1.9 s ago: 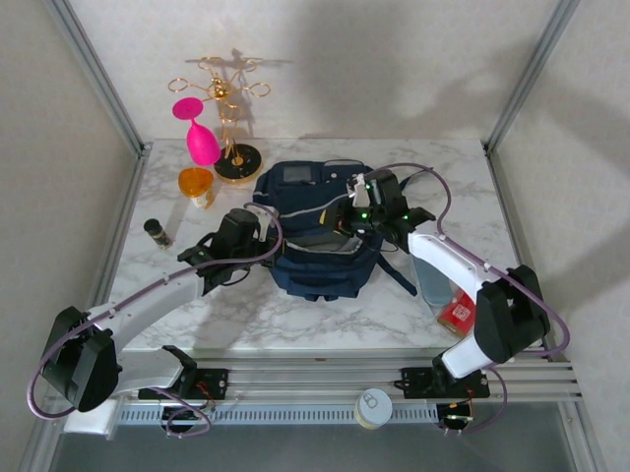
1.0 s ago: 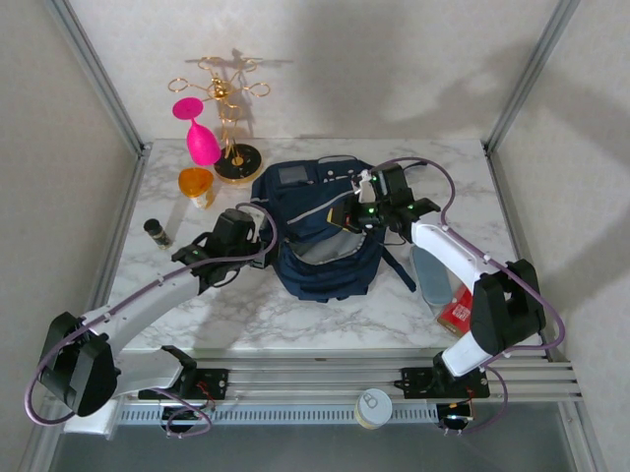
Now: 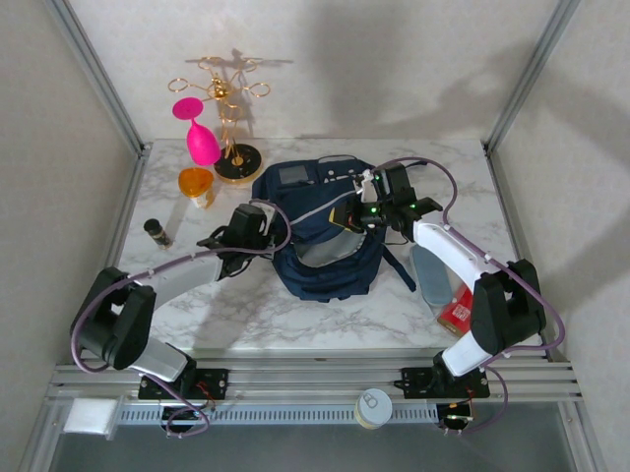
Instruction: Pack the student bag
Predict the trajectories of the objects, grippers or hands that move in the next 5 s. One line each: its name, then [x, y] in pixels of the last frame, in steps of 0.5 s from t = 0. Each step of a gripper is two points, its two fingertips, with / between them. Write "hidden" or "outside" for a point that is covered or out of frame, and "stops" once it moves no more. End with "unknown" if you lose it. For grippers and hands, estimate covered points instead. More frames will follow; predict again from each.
navy blue backpack: [320, 227] [326, 226] [328, 226] [327, 224] [326, 219] [322, 212] [322, 212] [322, 212] [322, 215] stops
light blue pencil case: [430, 274] [430, 274] [430, 274] [430, 273] [430, 271] [425, 270] [424, 266] [421, 260] [425, 246] [420, 237] [408, 237]
robot's left gripper: [264, 233]/[279, 237] [262, 227]/[281, 229] [320, 262]/[339, 264] [403, 284]/[418, 284] [404, 274]/[413, 273] [395, 273]/[404, 272] [396, 273]/[403, 273] [396, 274]/[402, 273] [394, 272]/[405, 272] [347, 238]/[367, 244] [324, 250]/[345, 266]
robot's right gripper: [332, 220]/[333, 221] [336, 231]/[352, 238] [383, 248]/[410, 264] [428, 248]/[449, 273] [422, 256]/[443, 280] [424, 262]/[443, 287] [420, 261]/[432, 277] [423, 263]/[427, 269] [428, 257]/[431, 260] [424, 241]/[426, 244] [415, 244]/[417, 246]

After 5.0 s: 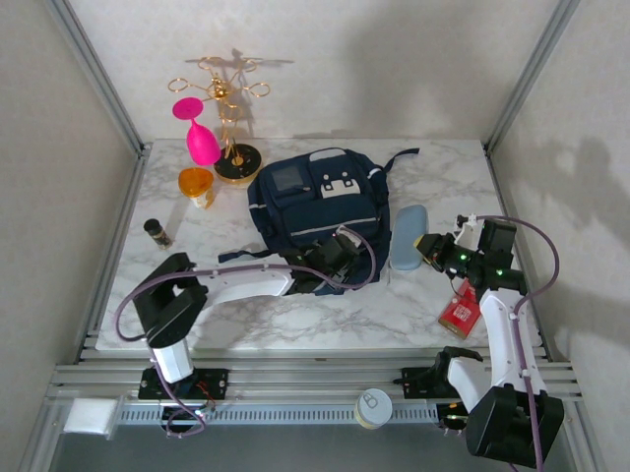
navy blue backpack: [322, 218] [322, 210] [324, 206] [330, 212] [339, 230] [339, 230] [337, 230] [334, 231] [334, 231] [334, 231] [338, 226]
light blue pencil case: [408, 237] [408, 237] [406, 238] [395, 236] [372, 228] [367, 227] [363, 228] hidden hidden hidden hidden
robot's left gripper: [325, 250]/[345, 266] [327, 232]/[336, 239] [335, 232]/[335, 232] [354, 223]/[354, 223] [355, 224]/[355, 224] [351, 223]/[351, 223] [353, 224]/[353, 224] [361, 236]/[362, 236] [325, 238]/[349, 238] [287, 242]/[306, 235] [301, 244]/[319, 237]
robot's right gripper: [415, 244]/[417, 246] [415, 244]/[417, 247] [415, 244]/[417, 247] [404, 236]/[406, 240] [364, 222]/[367, 228] [375, 221]/[382, 231] [355, 222]/[357, 224] [384, 221]/[392, 228] [395, 255]/[409, 267] [378, 261]/[391, 270] [389, 241]/[407, 251]

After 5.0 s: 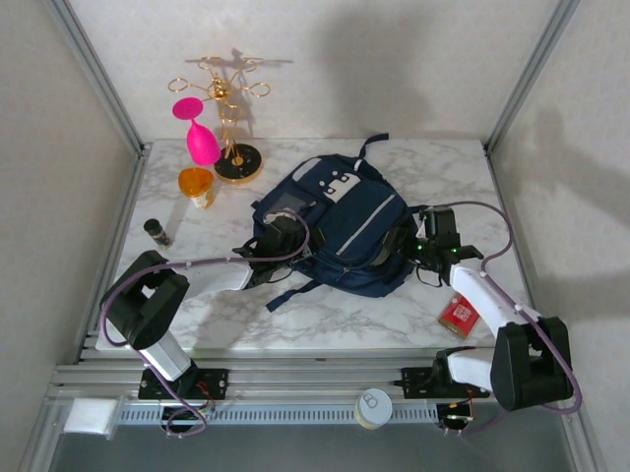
navy blue backpack: [338, 226] [338, 226] [338, 225] [337, 223] [336, 221] [336, 219] [337, 220] [337, 219] [339, 217] [328, 221] [316, 224]
robot's left gripper: [301, 244]/[319, 237] [302, 244]/[319, 237] [294, 246]/[311, 239] [295, 244]/[312, 236] [297, 247]/[313, 238] [302, 254]/[315, 244] [300, 238]/[303, 236] [316, 254]/[325, 243] [338, 255]/[341, 249] [305, 250]/[305, 250] [272, 251]/[281, 242]
robot's right gripper: [389, 241]/[407, 251] [357, 263]/[382, 266] [334, 280]/[352, 279] [332, 272]/[344, 274] [341, 269]/[345, 270] [343, 268]/[344, 268] [361, 267]/[362, 267] [360, 268]/[360, 268] [364, 267]/[365, 267] [365, 266]/[366, 266] [345, 269]/[346, 269]

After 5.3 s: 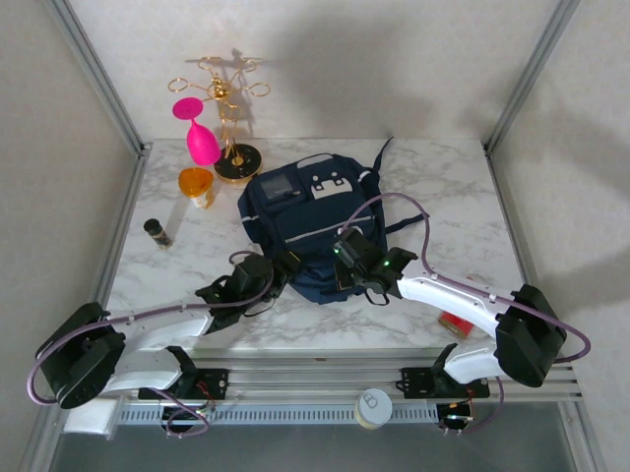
navy blue backpack: [315, 224] [319, 220] [317, 229] [315, 224] [328, 215] [334, 213] [336, 212] [334, 217] [330, 222] [326, 222] [325, 223]
robot's left gripper: [287, 273]/[296, 260] [310, 258]/[311, 257] [288, 255]/[288, 255] [266, 242]/[266, 241] [260, 213]/[272, 206] [294, 251]/[304, 237] [312, 240]/[312, 239] [302, 239]/[302, 239] [288, 240]/[288, 240] [282, 242]/[286, 238] [280, 246]/[285, 242]
robot's right gripper: [344, 270]/[345, 270] [348, 266]/[349, 266] [360, 266]/[361, 266] [348, 265]/[349, 264] [331, 264]/[332, 264] [331, 263]/[332, 263] [333, 262]/[334, 262] [349, 256]/[350, 256] [362, 248]/[363, 248] [361, 244]/[371, 245] [344, 240]/[361, 246]

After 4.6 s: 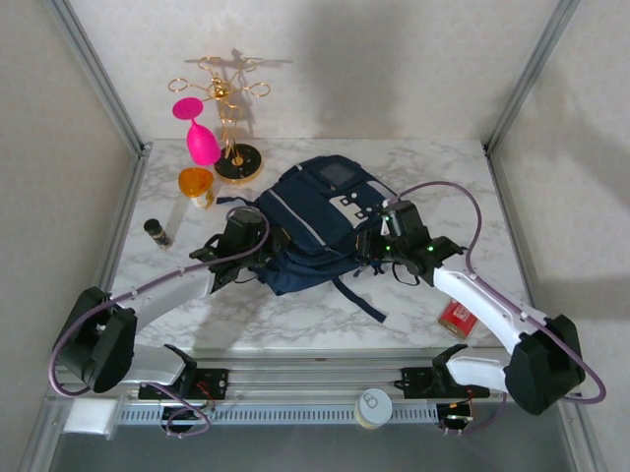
robot's left gripper: [281, 241]/[286, 237] [283, 250]/[288, 246] [294, 249]/[301, 244] [285, 246]/[293, 240] [280, 223]/[290, 216] [290, 243]/[306, 237] [313, 256]/[326, 254] [323, 252]/[323, 252] [308, 249]/[308, 249] stops
robot's right gripper: [362, 242]/[375, 243] [342, 238]/[358, 245] [339, 227]/[353, 232] [340, 225]/[345, 227] [345, 223]/[345, 223] [343, 222]/[344, 223] [345, 221]/[345, 221] [345, 221]/[346, 221] [353, 218]/[353, 219] [348, 209]/[360, 223] [332, 227]/[338, 243]

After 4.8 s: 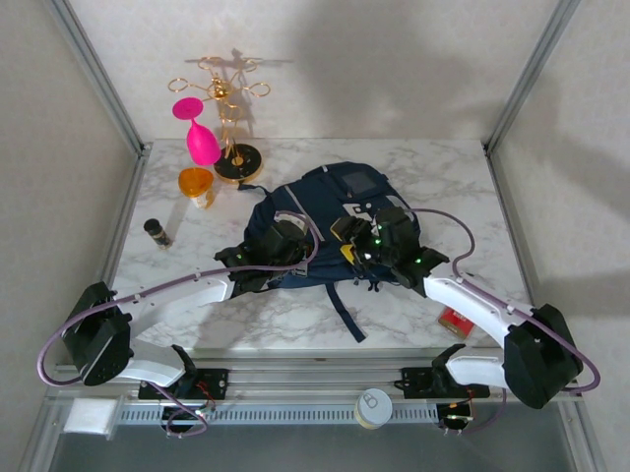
navy blue backpack: [331, 228] [324, 227] [318, 226] [324, 229] [325, 229] [324, 229] [337, 233] [342, 235] [342, 235] [338, 238] [336, 240]
robot's left gripper: [306, 250]/[306, 250] [305, 249]/[305, 249] [310, 260]/[310, 260] [320, 267]/[320, 267] [320, 266]/[320, 266] [318, 262]/[318, 262] [317, 260]/[317, 260] [321, 265]/[321, 265] [322, 262]/[322, 262] [303, 265]/[303, 265] [289, 253]/[289, 253]
robot's right gripper: [333, 229]/[342, 247] [331, 231]/[333, 235] [332, 232]/[332, 233] [353, 227]/[360, 232] [339, 249]/[348, 263] [336, 248]/[338, 252] [374, 233]/[375, 233] [365, 235]/[375, 248] [342, 239]/[346, 246] [328, 238]/[329, 239] [352, 231]/[353, 232]

